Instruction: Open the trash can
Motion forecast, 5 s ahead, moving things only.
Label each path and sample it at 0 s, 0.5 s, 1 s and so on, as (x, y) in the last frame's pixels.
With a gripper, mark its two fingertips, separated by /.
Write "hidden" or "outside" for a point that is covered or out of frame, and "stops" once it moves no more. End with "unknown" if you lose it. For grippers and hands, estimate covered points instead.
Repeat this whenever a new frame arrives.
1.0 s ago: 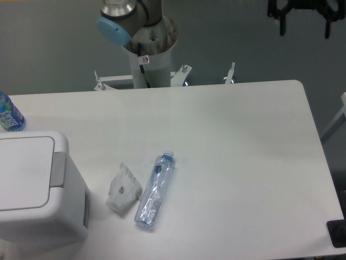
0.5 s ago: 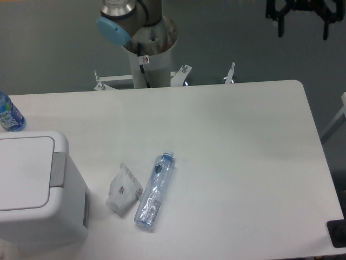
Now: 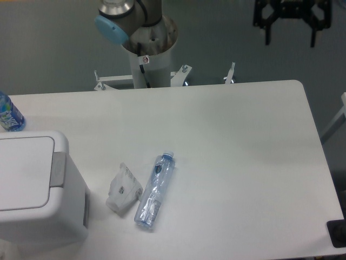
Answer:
gripper: (313, 45)/(272, 43) (255, 74)/(213, 74) (197, 120)/(153, 122) (143, 152)/(97, 155) (117, 161)/(72, 165) (110, 167)/(65, 172) (108, 168)/(64, 173) (105, 168)/(61, 172) (105, 168)/(61, 172) (105, 170)/(62, 174) (122, 165)/(75, 170)

